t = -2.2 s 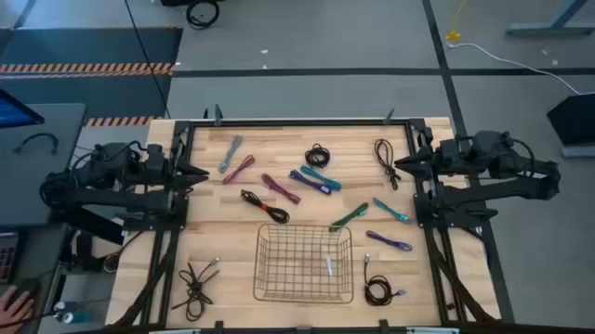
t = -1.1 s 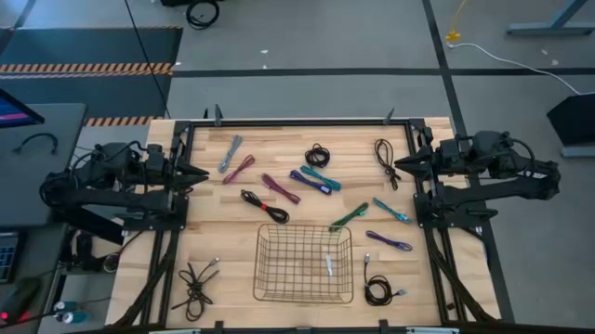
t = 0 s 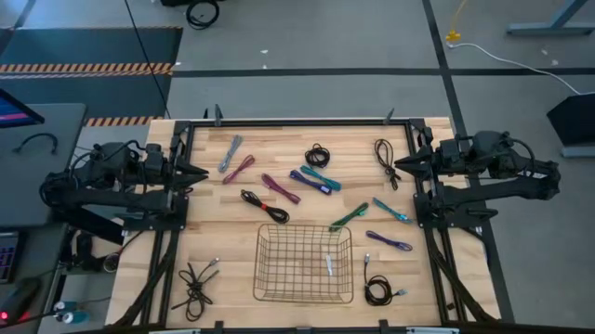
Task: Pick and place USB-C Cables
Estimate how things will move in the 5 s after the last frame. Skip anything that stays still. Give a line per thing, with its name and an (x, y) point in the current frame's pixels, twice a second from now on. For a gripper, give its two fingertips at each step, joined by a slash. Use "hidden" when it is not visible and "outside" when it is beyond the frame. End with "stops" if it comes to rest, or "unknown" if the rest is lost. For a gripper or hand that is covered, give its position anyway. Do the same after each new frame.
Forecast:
black looped cable bundle: (387, 162) (387, 162) (387, 162) (387, 162) (387, 162) (387, 162) (387, 162) (387, 162) (385, 162) (378, 158) (373, 155)
robot's left gripper: (211, 173)/(210, 177) (203, 163)/(202, 168) (200, 150)/(200, 155) (197, 126)/(201, 141) (216, 122)/(224, 135) stops
robot's right gripper: (393, 165)/(392, 162) (397, 151)/(397, 148) (407, 132)/(407, 127) (406, 116)/(409, 105) (386, 128)/(393, 119) (385, 157)/(392, 149) (386, 175)/(393, 168) (391, 177)/(399, 172) (386, 178)/(395, 174) (388, 173)/(392, 171) (388, 171)/(389, 170)

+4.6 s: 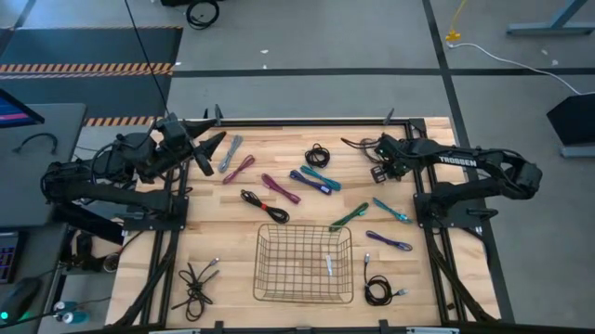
black looped cable bundle: (377, 158) (372, 155) (340, 139) (309, 127) (298, 150) (288, 161) (280, 170) (281, 168) (281, 166) (281, 165) (285, 176)
robot's left gripper: (218, 120)/(227, 132) (218, 120)/(227, 132) (223, 123)/(231, 134) (261, 128)/(267, 146) (278, 135)/(281, 153) (282, 145)/(282, 165) (283, 148)/(281, 168) (282, 154)/(282, 163) (282, 154)/(282, 155) (281, 152)/(281, 153) (282, 157)/(282, 158)
robot's right gripper: (389, 172)/(391, 171) (384, 169)/(385, 168) (346, 140)/(347, 139) (332, 146)/(333, 145) (322, 165)/(322, 164) (314, 173)/(314, 171) (303, 183)/(303, 182) (303, 179)/(302, 178) (302, 179)/(302, 177) (306, 181)/(305, 171) (321, 173)/(319, 161)

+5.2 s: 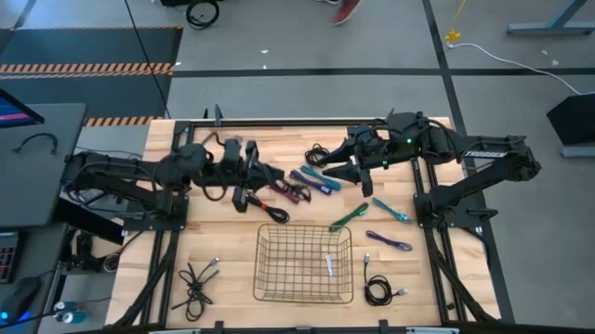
black looped cable bundle: (287, 186) (280, 225) (284, 227) (287, 232) (289, 243) (291, 253) (294, 247) (290, 252) (285, 251) stops
gold wire basket: (303, 263) (303, 263) (303, 263) (303, 263) (303, 263) (303, 263) (302, 264) (302, 263) (295, 261) (288, 258) (287, 259)
robot's left gripper: (285, 176)/(284, 177) (282, 214)/(282, 215) (292, 229)/(292, 230) (299, 225)/(299, 225) (299, 243)/(299, 244) (300, 247)/(300, 248) (303, 241)/(303, 242) (300, 245)/(300, 246) (294, 243)/(294, 244) stops
robot's right gripper: (322, 173)/(321, 161) (326, 173)/(324, 162) (334, 165)/(331, 154) stops

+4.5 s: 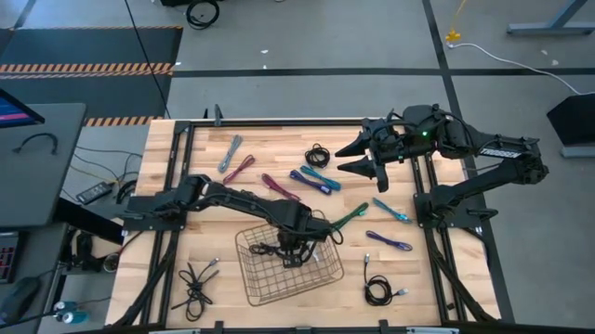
black looped cable bundle: (281, 250) (282, 251) (284, 253) (277, 265) (276, 267) (279, 272) (284, 276) (290, 278) (287, 269) stops
robot's left gripper: (289, 245)/(290, 246) (290, 243)/(290, 244) (293, 247)/(293, 248) (286, 260)/(286, 261) (286, 261)/(286, 262) (290, 263)/(291, 264) (292, 271)/(292, 272) (296, 271)/(297, 272) (297, 260)/(298, 261) stops

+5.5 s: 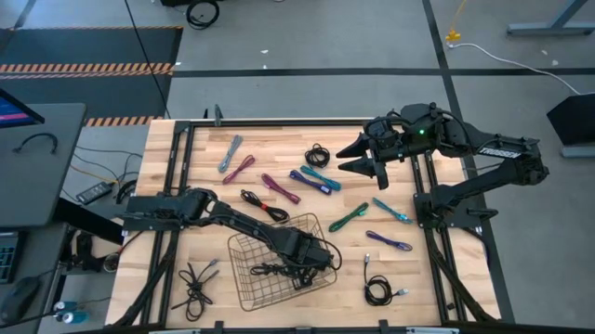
black coiled cable with silver plugs: (379, 288) (379, 288) (379, 288) (379, 288) (379, 288) (379, 288) (379, 288) (377, 290) (378, 287) (377, 271) (351, 240)
robot's left gripper: (296, 264)/(296, 265) (300, 262)/(303, 270) (302, 238)/(306, 247) (284, 219)/(289, 229) (285, 213)/(290, 223) (285, 215)/(290, 225) (286, 217)/(290, 227) (285, 220)/(290, 229) (286, 220)/(291, 229) (282, 218)/(287, 228) (263, 197)/(268, 206)
robot's right gripper: (338, 167)/(336, 156) (339, 169)/(336, 158) (339, 169)/(336, 158) (365, 202)/(365, 192) (382, 245)/(385, 235) (393, 288)/(398, 276) (386, 289)/(392, 278) (380, 292)/(385, 282) (384, 288)/(385, 288) (383, 263)/(383, 262) (353, 232)/(354, 232)

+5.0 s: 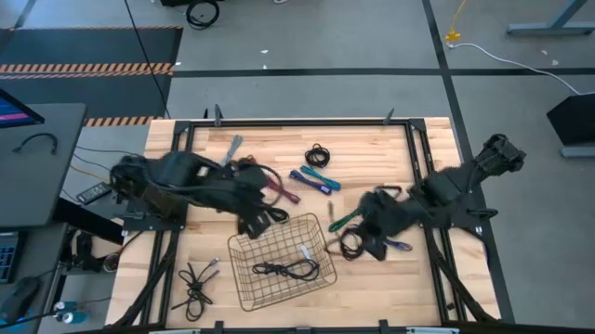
black coiled cable with silver plugs: (351, 240) (297, 236) (295, 248) (292, 261) (296, 263) (299, 262) stops
robot's left gripper: (263, 197)/(268, 206) (252, 193)/(255, 202) (249, 190)/(251, 199) (222, 146)/(226, 154) (211, 135)/(215, 143) (211, 135)/(215, 143) (211, 135)/(215, 143) (211, 135)/(215, 143) (211, 135)/(215, 143) (215, 136)/(220, 143) (217, 136)/(222, 143)
robot's right gripper: (353, 232)/(354, 232) (297, 231)/(297, 230) (291, 256)/(291, 255) (291, 256)/(291, 255) (295, 252)/(295, 252) (302, 258)/(302, 258) (304, 261)/(304, 256) (291, 254)/(290, 244) (307, 169)/(309, 159) (325, 124)/(328, 117) (330, 144)/(335, 136)

